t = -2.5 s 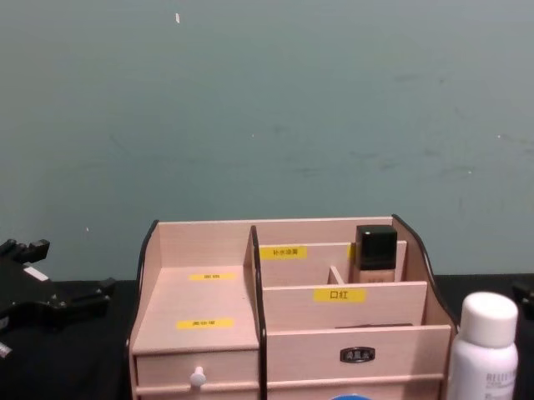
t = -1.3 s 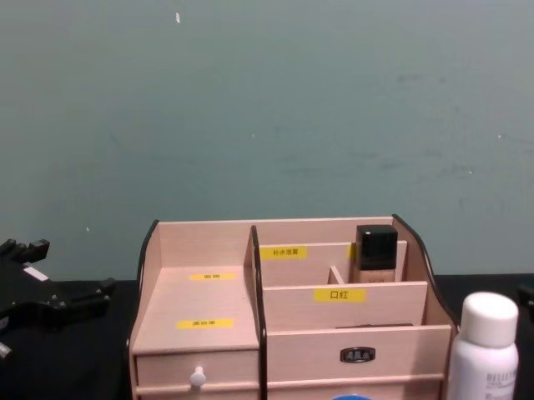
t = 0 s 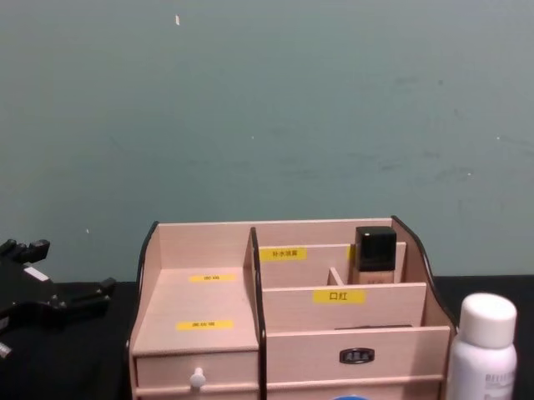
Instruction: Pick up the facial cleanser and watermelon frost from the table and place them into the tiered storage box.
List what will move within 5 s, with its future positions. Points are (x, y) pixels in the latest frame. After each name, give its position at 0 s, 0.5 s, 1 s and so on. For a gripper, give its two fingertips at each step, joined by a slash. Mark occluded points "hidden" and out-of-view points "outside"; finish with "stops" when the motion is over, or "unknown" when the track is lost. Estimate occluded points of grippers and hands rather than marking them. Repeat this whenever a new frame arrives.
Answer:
white spray bottle: (481, 392) (481, 392) (481, 392) (481, 392) (481, 392) (481, 392) (483, 391) (485, 389) (487, 386) (488, 383) (491, 360)
robot's right gripper: outside outside (532, 398)/outside (494, 388)/outside (469, 375)/(520, 332) (452, 375)/(503, 334) (443, 370)/(493, 330) (442, 367)/(491, 330) (451, 359)/(482, 336) (451, 358)/(482, 335) (458, 338)/(488, 312)

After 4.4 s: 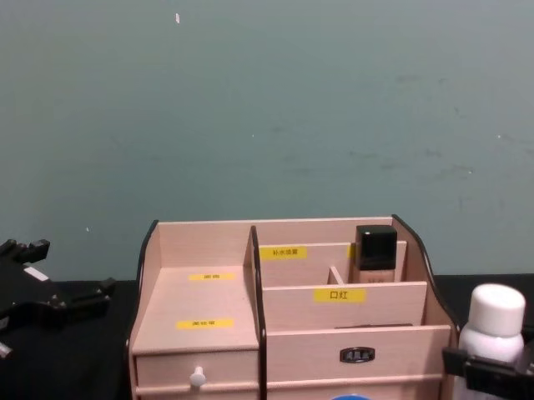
white spray bottle: (487, 386) (493, 373) (481, 305) (425, 264) (368, 223) (337, 205) (322, 197) (317, 199) (315, 205) (314, 211) (312, 244)
robot's right gripper: (451, 359)/(482, 335) (456, 346)/(487, 321) (439, 274)/(469, 247) (374, 225)/(405, 203) (327, 198)/(359, 179) (305, 181)/(336, 164) (290, 177)/(322, 161) (284, 180)/(315, 163) (282, 183)/(313, 167) (285, 196)/(316, 179) (283, 228)/(313, 210)

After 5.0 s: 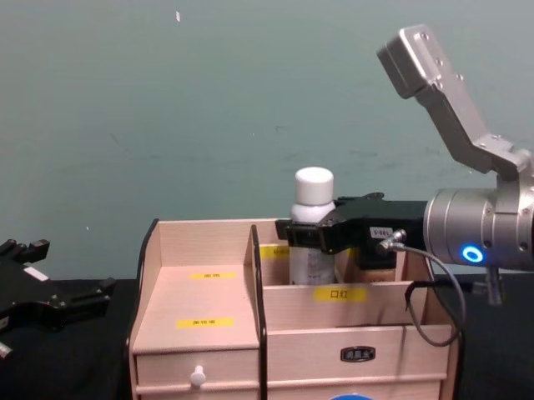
white spray bottle: (312, 244) (312, 252) (313, 251) (309, 256) stops
robot's right gripper: (283, 228)/(313, 210) (284, 237)/(313, 219) (284, 236)/(314, 218) (277, 242)/(325, 213) (295, 229)/(342, 193) (338, 259)/(384, 209) outside/(414, 337) outside/(421, 383) outside/(400, 386) outside outside

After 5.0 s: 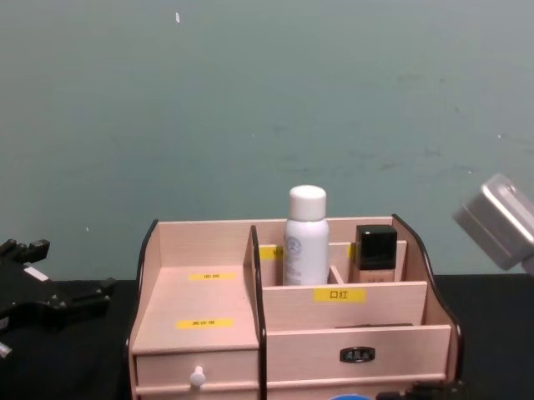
clear jar with blue lid: (347, 398) (344, 398) (345, 398) (344, 398) (297, 373) (241, 333) (214, 308) (210, 292) (211, 283) (210, 283) (207, 286)
robot's right gripper: outside outside outside outside/(375, 383) (301, 382)/(334, 337) (233, 330)/(270, 291) (203, 305)/(241, 270) (198, 284)/(236, 253) (201, 277)/(239, 249) (199, 279)/(236, 251) (194, 284)/(242, 248)

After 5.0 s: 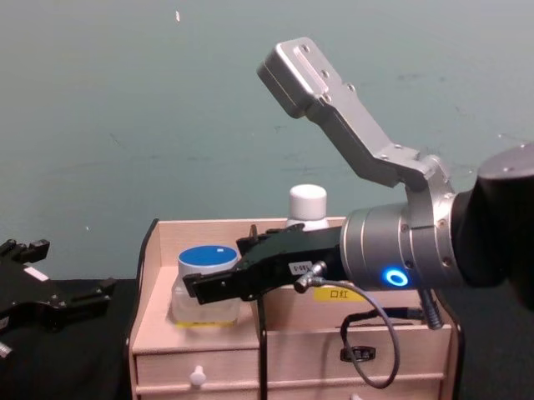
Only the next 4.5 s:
robot's right gripper: (194, 284)/(242, 248) (196, 283)/(251, 243) (194, 248)/(250, 207) (207, 185)/(269, 146) (280, 133)/(344, 102) (366, 114)/(431, 86) (440, 125)/(508, 98) (484, 190)/outside (487, 221)/outside (486, 217)/outside

